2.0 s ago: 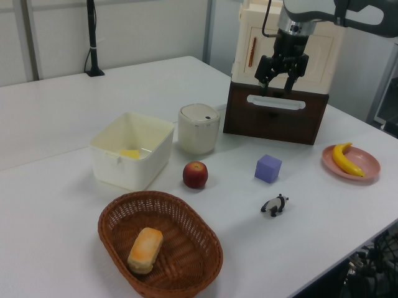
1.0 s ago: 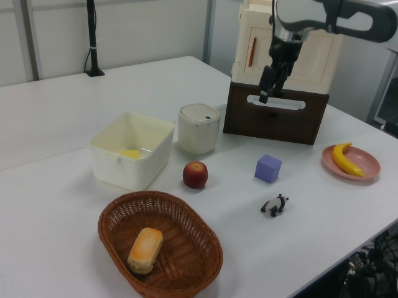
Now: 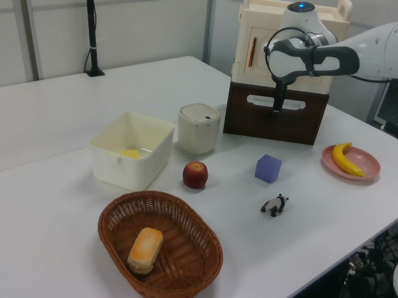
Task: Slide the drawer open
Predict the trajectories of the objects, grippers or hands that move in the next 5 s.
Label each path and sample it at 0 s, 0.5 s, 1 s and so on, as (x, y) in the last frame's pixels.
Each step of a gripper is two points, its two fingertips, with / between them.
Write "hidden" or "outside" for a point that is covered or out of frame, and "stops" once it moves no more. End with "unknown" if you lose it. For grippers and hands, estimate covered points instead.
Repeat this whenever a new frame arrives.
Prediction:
gripper: (278, 96)/(275, 114) (276, 96)/(272, 114) (273, 96)/(269, 114) (272, 98)/(268, 115) (273, 99)/(269, 117) (272, 101)/(268, 118) (272, 102)/(268, 118) (272, 105)/(269, 116) (272, 104)/(268, 115) (272, 102)/(268, 112) (272, 103)/(268, 111)

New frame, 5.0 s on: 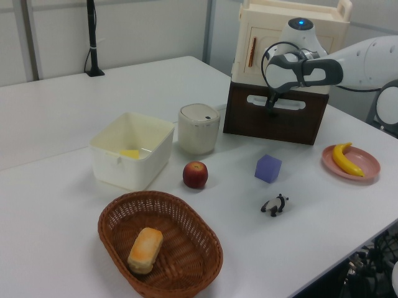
gripper: (272, 103)/(268, 111) (272, 101)/(268, 108) (270, 104)/(269, 107) (270, 104)/(269, 107) (270, 104)/(268, 107) (268, 104)/(267, 107) (267, 105)/(266, 108) (267, 106)/(266, 109) (265, 108)/(264, 111) (264, 112)/(263, 115) (264, 116)/(263, 118)

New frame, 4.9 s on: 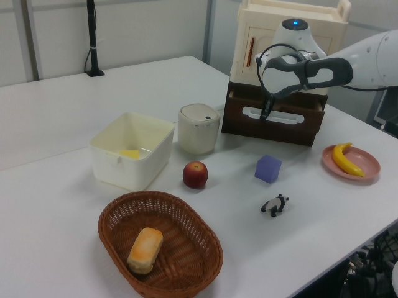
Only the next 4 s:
gripper: (264, 116)/(263, 118) (263, 117)/(263, 119) (262, 121)/(262, 123) (261, 122)/(260, 124) (258, 115)/(254, 131) (264, 105)/(247, 119) (270, 98)/(245, 104) (276, 94)/(251, 96) (275, 94)/(251, 97)

